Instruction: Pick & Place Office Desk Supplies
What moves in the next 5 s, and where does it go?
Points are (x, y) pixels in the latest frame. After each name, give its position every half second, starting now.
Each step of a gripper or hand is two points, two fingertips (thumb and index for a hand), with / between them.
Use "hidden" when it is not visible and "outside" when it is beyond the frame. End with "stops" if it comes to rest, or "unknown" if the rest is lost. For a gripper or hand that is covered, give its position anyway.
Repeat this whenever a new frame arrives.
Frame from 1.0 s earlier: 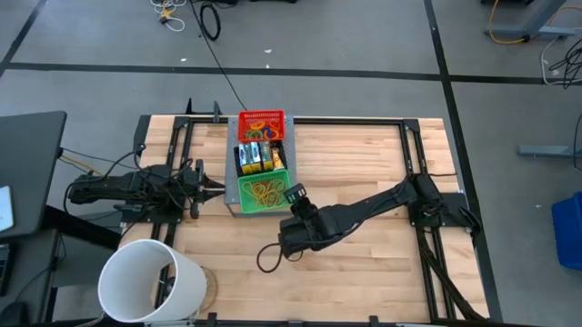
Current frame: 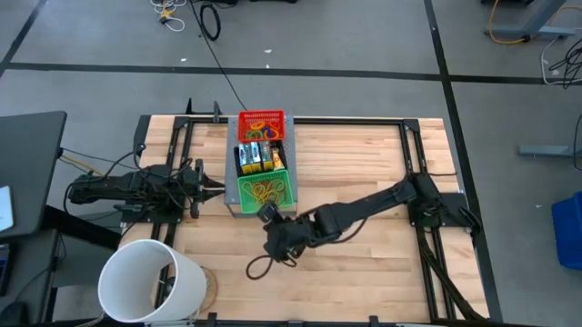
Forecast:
robot's left gripper: (226, 187)/(226, 192) (226, 187)/(226, 191) (226, 187)/(226, 192) (226, 187)/(226, 192) (226, 187)/(226, 192) (226, 187)/(226, 192) (225, 191)/(224, 196) (220, 188)/(219, 194) (219, 174)/(219, 180) (219, 175)/(219, 179) (216, 195)/(214, 201)
robot's right gripper: (265, 227)/(265, 227) (256, 217)/(256, 217) (255, 212)/(255, 212) (252, 208)/(252, 208) (252, 206)/(252, 206) (251, 233)/(250, 232) (285, 295)/(284, 294) (339, 249)/(339, 249) (366, 233)/(366, 233) (366, 222)/(366, 222) (365, 220)/(365, 220)

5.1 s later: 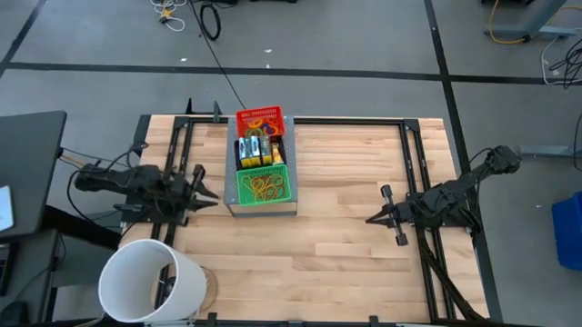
human hand: outside outside outside outside outside outside outside outside (0, 325)/(8, 319) (0, 325)/(2, 309) (0, 325)/(3, 311)
robot's left gripper: (220, 197)/(218, 203) (225, 197)/(223, 202) (225, 193)/(224, 198) (228, 195)/(227, 200) (224, 186)/(224, 192) stops
robot's right gripper: (365, 221)/(365, 221) (370, 231)/(370, 231) (363, 204)/(363, 204) (362, 202)/(362, 201) (361, 175)/(361, 175) stops

